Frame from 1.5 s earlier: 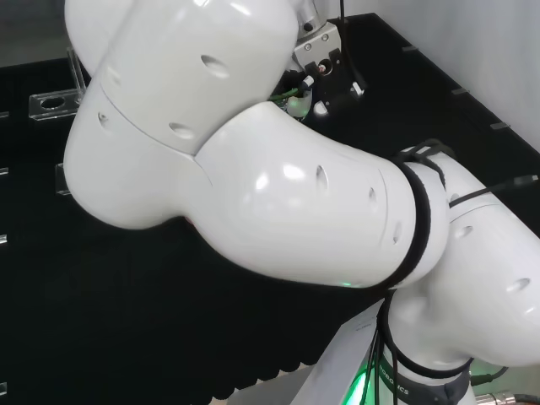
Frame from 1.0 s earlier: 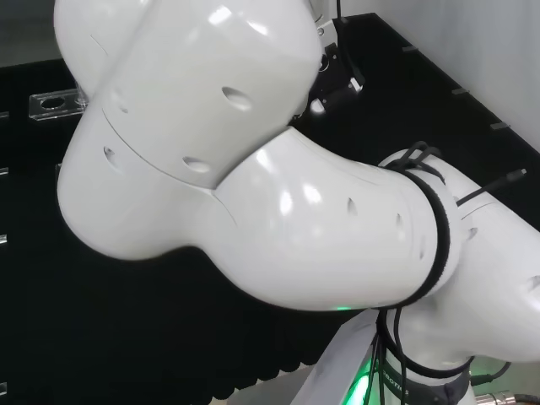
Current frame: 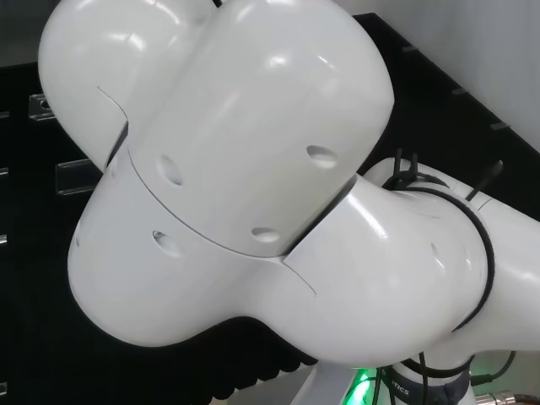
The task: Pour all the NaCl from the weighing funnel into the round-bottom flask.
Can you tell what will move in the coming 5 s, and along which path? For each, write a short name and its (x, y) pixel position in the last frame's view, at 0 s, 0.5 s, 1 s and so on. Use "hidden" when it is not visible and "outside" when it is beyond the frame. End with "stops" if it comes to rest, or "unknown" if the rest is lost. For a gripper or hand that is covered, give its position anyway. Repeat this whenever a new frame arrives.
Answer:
robot's hand: (267, 124) (256, 127) (253, 128) (248, 131) (247, 130) (244, 128) (241, 127) (240, 126) (237, 126) (235, 125) (234, 123)

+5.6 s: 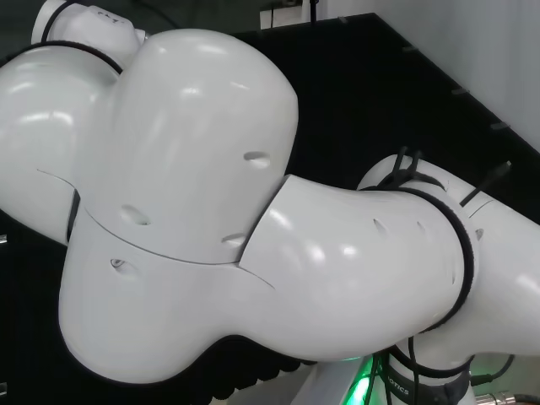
robot's hand: (235, 121) (234, 120) (232, 119) (230, 118) (227, 117) (226, 114) (223, 114) stops

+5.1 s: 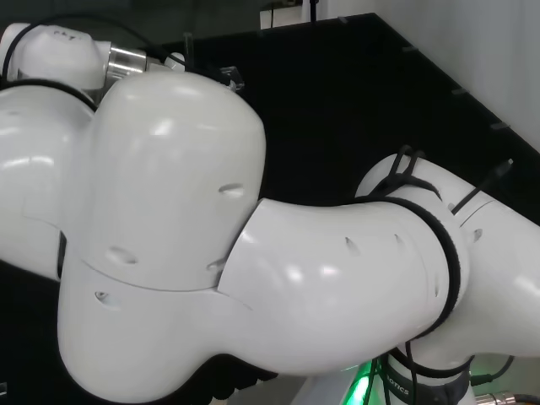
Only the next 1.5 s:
robot's hand: (221, 115) (221, 117) (226, 113) (233, 97)

